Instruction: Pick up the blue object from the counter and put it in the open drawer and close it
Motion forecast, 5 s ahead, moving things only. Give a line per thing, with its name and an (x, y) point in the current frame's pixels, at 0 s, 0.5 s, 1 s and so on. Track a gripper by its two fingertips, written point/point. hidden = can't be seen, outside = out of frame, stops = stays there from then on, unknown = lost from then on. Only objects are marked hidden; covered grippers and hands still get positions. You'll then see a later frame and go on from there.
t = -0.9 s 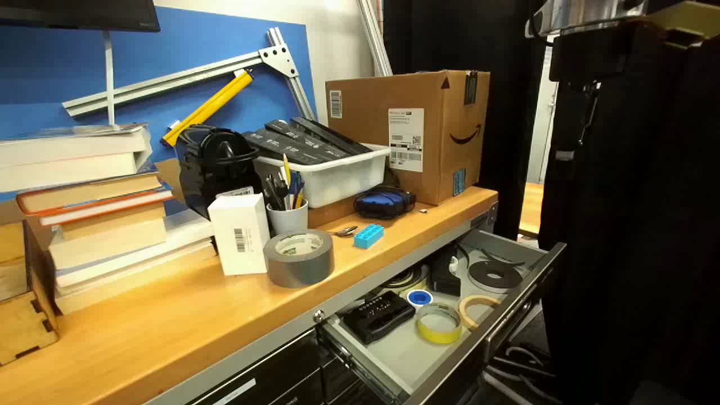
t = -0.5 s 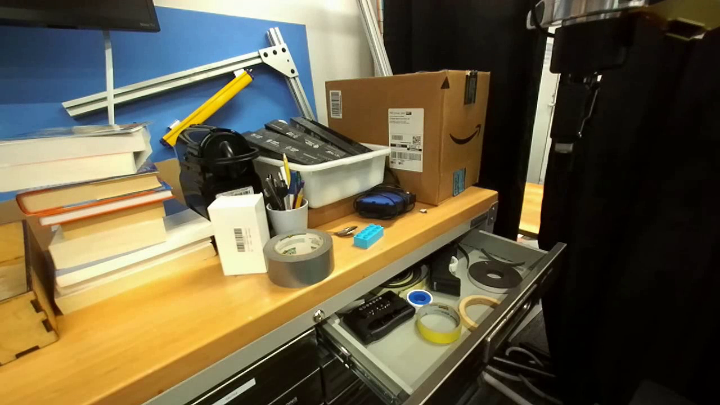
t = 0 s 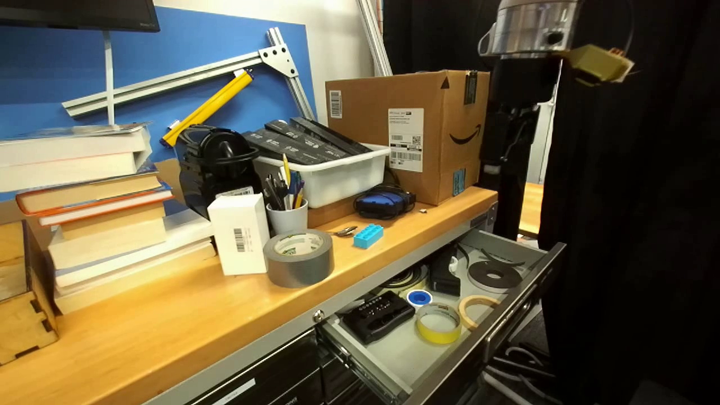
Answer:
light blue block: (368, 236) (368, 236) (368, 236) (368, 236) (374, 231) (423, 244) (461, 313) (479, 314) (477, 312) (465, 304) hidden
grey metal drawer with black front: (446, 313) (446, 313) (446, 313) (446, 313) (446, 313) (446, 313) (446, 313) (446, 313) (442, 310) (410, 295) (370, 276)
gripper: (512, 174)/(493, 189) (428, 201)/(405, 219) (394, 219)/(370, 238) (390, 231)/(366, 249) (388, 230)/(370, 243) (440, 241)/(422, 256) (479, 282)/(458, 303) (542, 285)/(525, 312) (543, 317)/(528, 352) (486, 296)/(461, 328) (434, 265)/(404, 290)

